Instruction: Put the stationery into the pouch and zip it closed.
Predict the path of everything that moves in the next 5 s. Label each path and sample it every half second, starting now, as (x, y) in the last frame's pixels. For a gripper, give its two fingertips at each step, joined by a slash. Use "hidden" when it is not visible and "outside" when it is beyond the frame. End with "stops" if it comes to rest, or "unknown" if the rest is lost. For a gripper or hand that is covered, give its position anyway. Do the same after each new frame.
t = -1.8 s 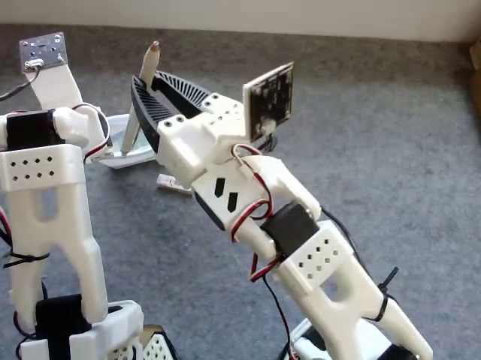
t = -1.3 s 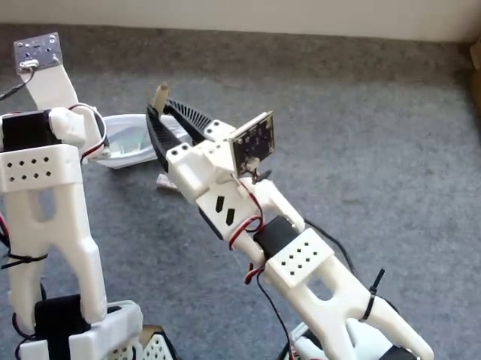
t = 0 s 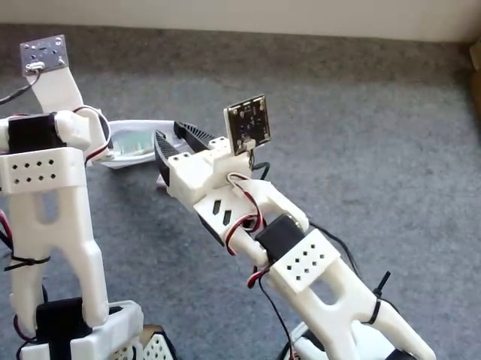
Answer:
translucent white zipper pouch: (147, 142) (147, 142) (92, 139) (62, 146) (59, 147) (57, 147) (59, 147) (61, 147) (67, 145) (76, 142) (138, 137)
pastel pen: (150, 148) (148, 148) (94, 147) (66, 154) (63, 155) (62, 155) (63, 155) (65, 155) (70, 152) (79, 147) (138, 141)
green glue stick: (135, 142) (135, 142) (84, 140) (55, 148) (53, 148) (51, 148) (53, 148) (54, 148) (59, 146) (66, 143) (122, 136)
left gripper: (105, 144)/(108, 148) (104, 144)/(107, 148) (50, 148)/(53, 151) (19, 155)/(22, 158) (15, 156)/(18, 160) (13, 157)/(16, 161) (16, 156)/(19, 160) (20, 155)/(23, 159) (28, 153)/(31, 157) (40, 150)/(43, 154) (97, 141)/(100, 145)
right gripper: (156, 130)/(175, 121) (171, 143)/(195, 136) (183, 156)/(204, 146) (183, 181)/(205, 169) (173, 189)/(194, 175) (171, 193)/(186, 179) (173, 198)/(187, 184) (175, 202)/(188, 189) (194, 208)/(206, 196) (223, 215)/(236, 205) (235, 217)/(248, 206)

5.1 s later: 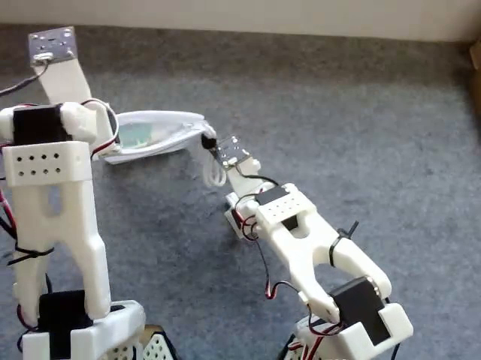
pastel pen: (153, 139) (155, 143) (157, 146) (154, 148) (148, 149) (147, 149) (146, 149) (146, 148) (148, 149) stops
lilac eraser: hidden hidden hidden (245, 206) hidden hidden hidden (256, 229) (247, 219) (244, 203) (232, 194)
green glue stick: (135, 135) (139, 138) (143, 140) (143, 142) (138, 142) stops
right gripper: (237, 217)/(250, 206) (238, 216)/(251, 206) (240, 215)/(252, 205) (241, 215)/(254, 205) (241, 216)/(254, 207) (241, 221)/(255, 212) (244, 226)/(258, 218) (246, 230)/(260, 222) (239, 222)/(254, 213) (233, 205)/(250, 197) (219, 196)/(237, 187)

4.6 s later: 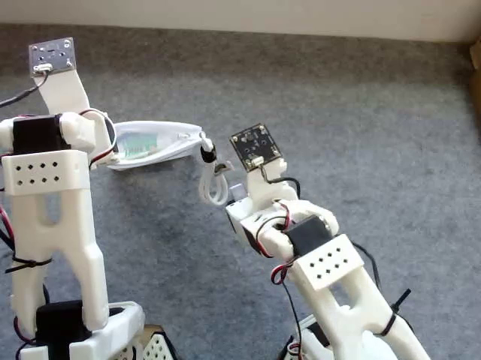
lilac eraser: (244, 200) (229, 193) (213, 186) (202, 170) (199, 141) (172, 127) (136, 126) (137, 137) (140, 154) stops
right gripper: (232, 202)/(250, 193) (216, 194)/(234, 185) (199, 187)/(219, 177) (187, 169)/(210, 160) (182, 138)/(209, 128) (156, 124)/(182, 113) (122, 126)/(144, 115) (123, 134)/(146, 121) (122, 141)/(151, 115) (165, 146)/(190, 125) (205, 158)/(227, 142)

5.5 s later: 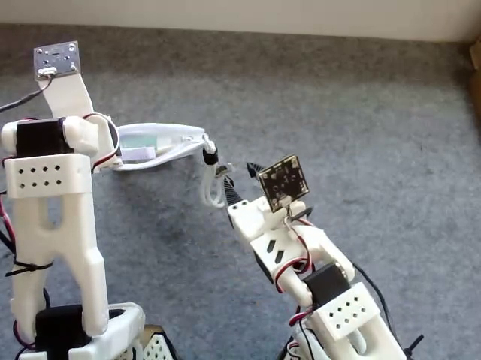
right gripper: (226, 176)/(247, 164) (213, 187)/(243, 171) (200, 159)/(240, 135) (198, 163)/(239, 140) (198, 165)/(236, 146) (192, 166)/(219, 152) (185, 167)/(205, 155) (185, 165)/(214, 150) (189, 163)/(215, 153) (192, 163)/(216, 151) (194, 163)/(216, 153)

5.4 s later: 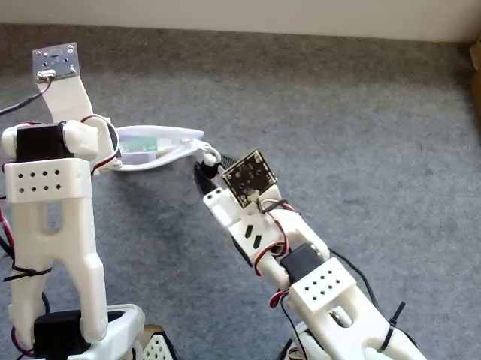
translucent white zipper pouch: (155, 148) (155, 148) (155, 148) (155, 148) (156, 149) (158, 153) (193, 155) (229, 156) (247, 165) (259, 177) (264, 173)
pastel pen: (151, 152) (151, 152) (151, 152) (152, 152) (155, 152) (160, 154) (194, 161) (219, 166) hidden (255, 165) (257, 161)
lilac eraser: (138, 157) (138, 157) (138, 157) (138, 158) (138, 159) (141, 158) hidden hidden hidden (272, 183) (276, 176)
green glue stick: (139, 145) (139, 145) (139, 145) (139, 145) (139, 147) (139, 142) hidden hidden hidden (257, 134) (257, 131)
left gripper: (114, 149)/(117, 153) (114, 149)/(117, 153) (114, 149)/(117, 153) (115, 149)/(118, 153) (116, 148)/(119, 152) (134, 144)/(138, 148) (189, 142)/(193, 147) (236, 147)/(241, 151) (240, 141)/(261, 151) (208, 123)/(253, 141) (176, 128)/(223, 149)
right gripper: (196, 163)/(215, 155) (199, 164)/(217, 153) (201, 165)/(219, 152) (199, 161)/(221, 150) (198, 166)/(218, 156) (210, 202)/(225, 189) (221, 225)/(235, 211) (227, 236)/(241, 221) (227, 236)/(241, 222) (230, 235)/(244, 221) (238, 228)/(253, 215)

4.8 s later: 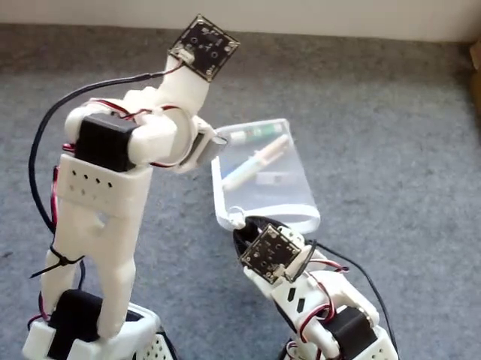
translucent white zipper pouch: (262, 175) (267, 170) (271, 167) (275, 165) (279, 168) (280, 171) (281, 174) (276, 184) (277, 184) (281, 180) (277, 182)
pastel pen: (256, 163) (259, 159) (261, 156) (266, 154) (269, 157) (269, 159) (270, 162) (265, 172) (265, 172) (266, 172) (262, 175)
lilac eraser: (274, 178) (279, 172) (282, 168) (287, 166) (290, 167) (290, 170) (291, 172) (286, 182) (287, 182) (290, 173) (285, 175)
green glue stick: (256, 133) (258, 129) (259, 128) (260, 128) (260, 133) (259, 137) (258, 140) (256, 148) (256, 148) (256, 151) (250, 155)
left gripper: (182, 122)/(228, 141) (168, 137)/(216, 160) (155, 154)/(206, 185) (165, 173)/(208, 202) (189, 189)/(224, 221) (215, 199)/(240, 233) (240, 207)/(256, 244) (253, 209)/(263, 246) (254, 209)/(256, 237) (266, 211)/(261, 229) (259, 211)/(257, 231)
right gripper: (234, 231)/(249, 217) (243, 223)/(258, 212) (248, 219)/(264, 209) (253, 219)/(270, 207) (259, 224)/(278, 212) (261, 229)/(280, 217) (262, 234)/(281, 221) (254, 244)/(274, 229) (254, 244)/(274, 229) (260, 242)/(281, 230) (277, 228)/(295, 216)

